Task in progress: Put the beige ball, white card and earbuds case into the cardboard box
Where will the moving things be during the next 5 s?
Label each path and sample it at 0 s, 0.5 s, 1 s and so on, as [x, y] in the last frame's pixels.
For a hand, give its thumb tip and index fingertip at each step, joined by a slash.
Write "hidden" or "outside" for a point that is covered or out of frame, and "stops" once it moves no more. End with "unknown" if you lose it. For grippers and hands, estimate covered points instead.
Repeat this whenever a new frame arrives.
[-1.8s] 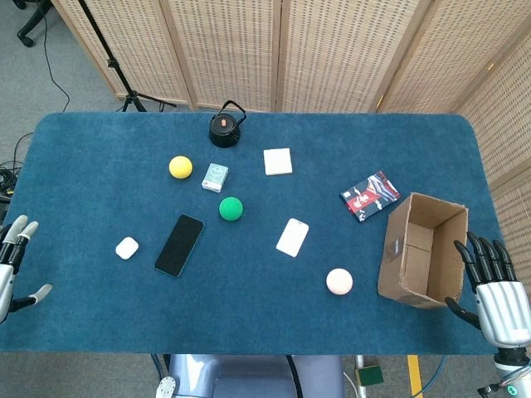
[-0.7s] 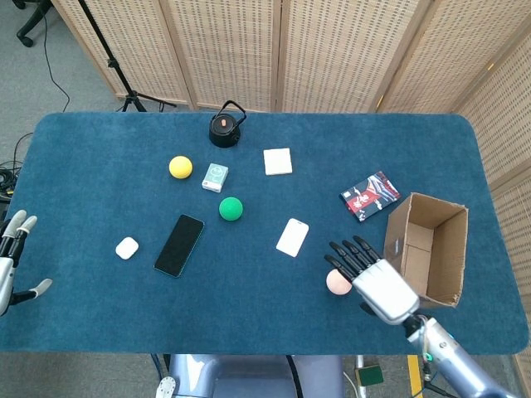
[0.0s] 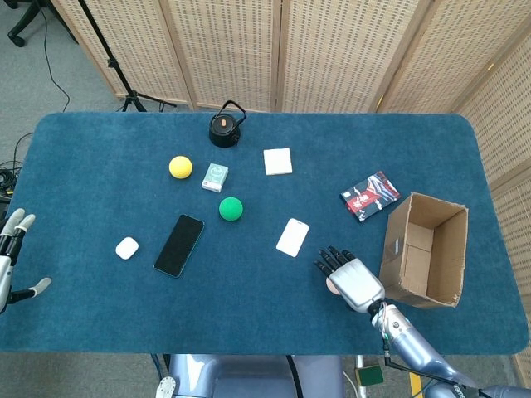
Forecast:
beige ball: [339, 281] [340, 286] [326, 283] [380, 251] [425, 225] [422, 230] [421, 233] [414, 242] [412, 256] [416, 260] [415, 256]
right robot hand: [347, 304]/[315, 263] [343, 300]/[324, 272] [329, 298]/[311, 272] [379, 268]/[368, 239] [421, 242]/[414, 212] [439, 245]/[434, 185] [386, 251]/[367, 195] [339, 247]/[318, 209] [310, 241]/[297, 220] [302, 242]/[291, 221] [298, 244]/[287, 222]

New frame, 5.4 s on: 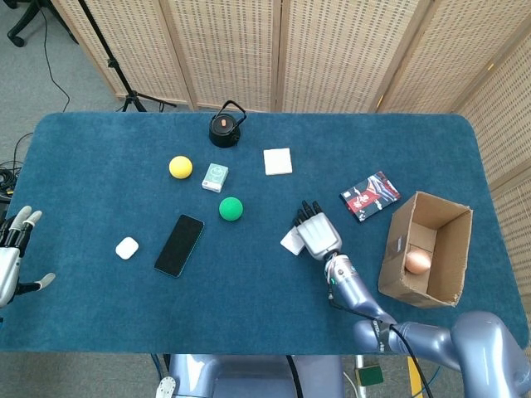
white card: [298, 237] [320, 240] [330, 247] [329, 248] [329, 248] [330, 250] [323, 253] [323, 244] [356, 221] [426, 221] [436, 231]
left robot hand: [54, 274]/[41, 212] [58, 276]/[47, 214] [60, 277]/[50, 214] [60, 276]/[49, 214] [59, 276]/[48, 213] [58, 275]/[47, 213] [58, 276]/[47, 214] [58, 276]/[46, 213] [58, 275]/[46, 212] [61, 276]/[51, 213] [62, 275]/[52, 213]
right robot hand: [304, 244]/[295, 221] [325, 247]/[315, 225] [333, 253]/[320, 229] [330, 255]/[312, 231] [326, 256]/[310, 234] [325, 258]/[310, 236] [321, 260]/[304, 238] [325, 252]/[306, 227] [362, 233]/[341, 202] [432, 234]/[414, 203] [442, 244]/[426, 213]

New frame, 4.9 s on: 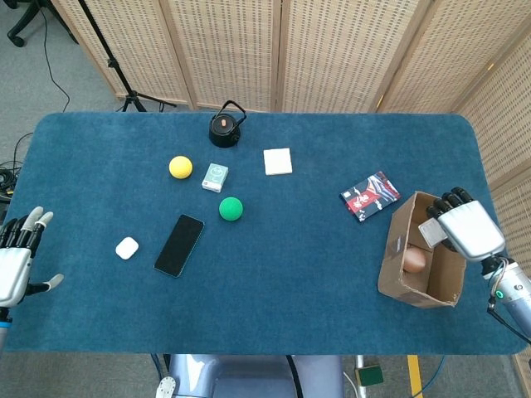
white card: [438, 228] [426, 235] [414, 238] stops
white earbuds case: [127, 248] [127, 248] [127, 248] [127, 248] [127, 248] [127, 248] [127, 248] [126, 245] [154, 243] [226, 261] [263, 268]
left robot hand: [62, 275]/[52, 213] [61, 275]/[50, 212] [63, 275]/[56, 213] [86, 274]/[93, 219] [110, 269]/[126, 224] [118, 265]/[131, 227] [123, 261]/[134, 233] [123, 258]/[132, 232] [149, 256]/[162, 231] [220, 269]/[240, 251] [267, 280]/[289, 268]
right robot hand: [443, 242]/[427, 211] [448, 244]/[428, 205] [460, 245]/[439, 193] [467, 266]/[465, 210] [462, 283]/[476, 226] [463, 283]/[478, 225] [462, 283]/[477, 225] [461, 283]/[476, 225] [461, 283]/[475, 226] [460, 286]/[472, 228] [459, 287]/[470, 229]

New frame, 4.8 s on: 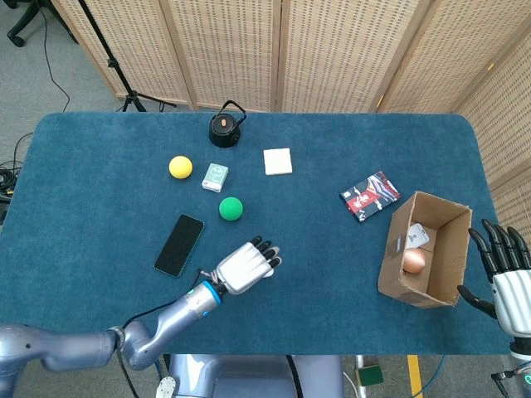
white earbuds case: [263, 268] hidden [295, 296] [295, 296] [295, 296] [295, 296] [295, 296] [295, 296] [295, 296] [296, 298] [291, 300]
left robot hand: [257, 275]/[280, 262] [282, 288]/[303, 277] [286, 284]/[316, 263] [197, 240]/[231, 200] [85, 243]/[80, 178] [43, 253]/[17, 187] [43, 252]/[17, 186] [44, 252]/[20, 186] [45, 252]/[22, 185] stops
right robot hand: [458, 287]/[469, 230] [460, 286]/[472, 229] [460, 286]/[472, 229] [454, 289]/[462, 232] [440, 293]/[435, 238] [373, 306]/[337, 261] [329, 304]/[302, 276] [304, 306]/[280, 285] [303, 306]/[280, 287] [303, 308]/[280, 286] [300, 311]/[275, 285]

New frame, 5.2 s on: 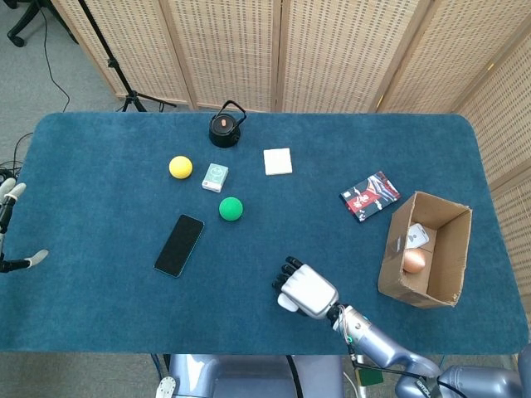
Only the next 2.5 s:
white earbuds case: [290, 301] [314, 250] [410, 218] [428, 227] [412, 247] [402, 260]
right robot hand: [299, 312]/[273, 285] [324, 263]/[303, 231] [416, 233]/[400, 201] [433, 240]/[418, 209] [435, 247]/[415, 203] [434, 256]/[421, 201]

